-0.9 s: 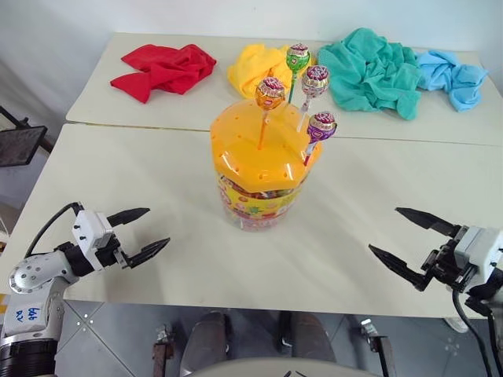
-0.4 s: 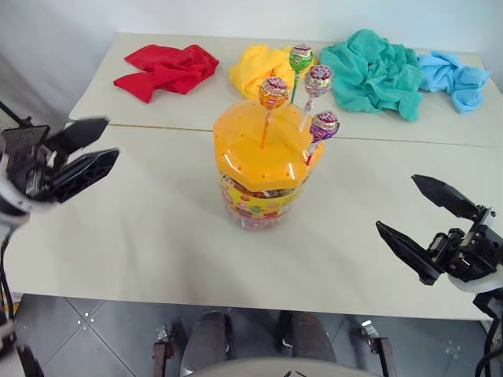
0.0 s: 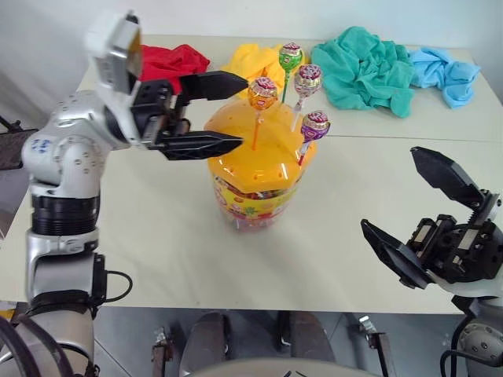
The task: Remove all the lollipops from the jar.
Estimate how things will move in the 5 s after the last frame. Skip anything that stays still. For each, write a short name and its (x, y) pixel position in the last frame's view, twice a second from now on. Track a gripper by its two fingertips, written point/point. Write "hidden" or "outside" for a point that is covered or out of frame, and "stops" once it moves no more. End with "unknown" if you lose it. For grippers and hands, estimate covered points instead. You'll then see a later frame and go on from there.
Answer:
orange lollipop: (260, 108) (266, 108) (200, 14) (112, 210) (88, 217) (103, 200) (105, 198) (108, 196) (101, 200) (104, 200) (105, 200)
purple lollipop: (311, 134) (319, 135) (311, 134) (324, 138) (316, 136) (309, 137) (351, 144) (394, 150) (398, 210) (402, 210) (404, 209)
pink and white lollipop: (304, 93) (310, 92) (299, 92) (318, 91) (307, 90) (298, 92) (306, 94) (314, 97) (299, 97) (304, 97) (306, 97)
green lollipop: (288, 68) (296, 68) (284, 69) (299, 70) (289, 68) (283, 68) (291, 71) (299, 73) (286, 71) (291, 71) (292, 71)
left gripper: (248, 82)/(244, 141) (269, 112)/(269, 135) (203, 4)/(207, 6) (116, 215)/(119, 218) (101, 223)/(120, 231) (141, 152)/(145, 199) (161, 161)/(163, 212) (182, 170)/(180, 226) (182, 183)/(183, 235) (160, 150)/(167, 194) (156, 140)/(165, 181)
right gripper: (410, 148)/(361, 221) (416, 148)/(362, 210) (382, 152)/(337, 232) (332, 204)/(327, 277) (340, 174)/(328, 235) (305, 130)/(288, 186) (342, 143)/(332, 173) (380, 156)/(376, 159) (398, 205)/(389, 220) (355, 104)/(341, 149) (296, 103)/(290, 123)

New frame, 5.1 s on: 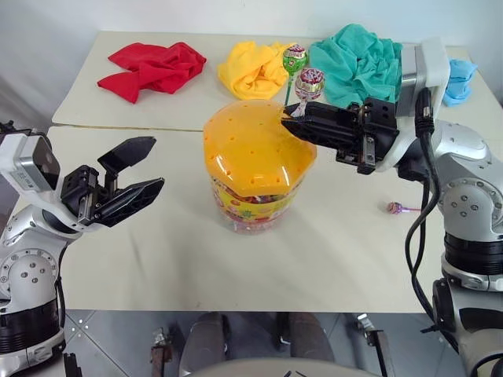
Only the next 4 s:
orange lollipop: (105, 200) (102, 201) (99, 203) (96, 204) (105, 201) (99, 203) (99, 203) (99, 204) (95, 205)
purple lollipop: (404, 209) (401, 207) (399, 204) (396, 203) (402, 207) (398, 204) stops
pink and white lollipop: (306, 97) (337, 144) (369, 191) (396, 229) (402, 235) (398, 232) (398, 232) (397, 231) (393, 228)
green lollipop: (292, 71) (287, 70) (281, 70) (276, 69) (290, 69) (312, 97) (389, 165) (412, 219) (401, 212)
left gripper: (156, 139)/(165, 180) (164, 144)/(171, 188) (172, 149)/(177, 197) (169, 141)/(176, 188) (163, 118)/(174, 151) (170, 132)/(178, 170) (186, 167)/(185, 217) (197, 188)/(194, 240) (168, 187)/(182, 224)
right gripper: (284, 109)/(281, 121) (324, 142)/(319, 160) (363, 175)/(357, 199) (391, 165)/(382, 202) (288, 67)/(268, 93) (298, 100)/(291, 115) (378, 168)/(374, 174) (404, 215)/(400, 226) (381, 167)/(367, 206)

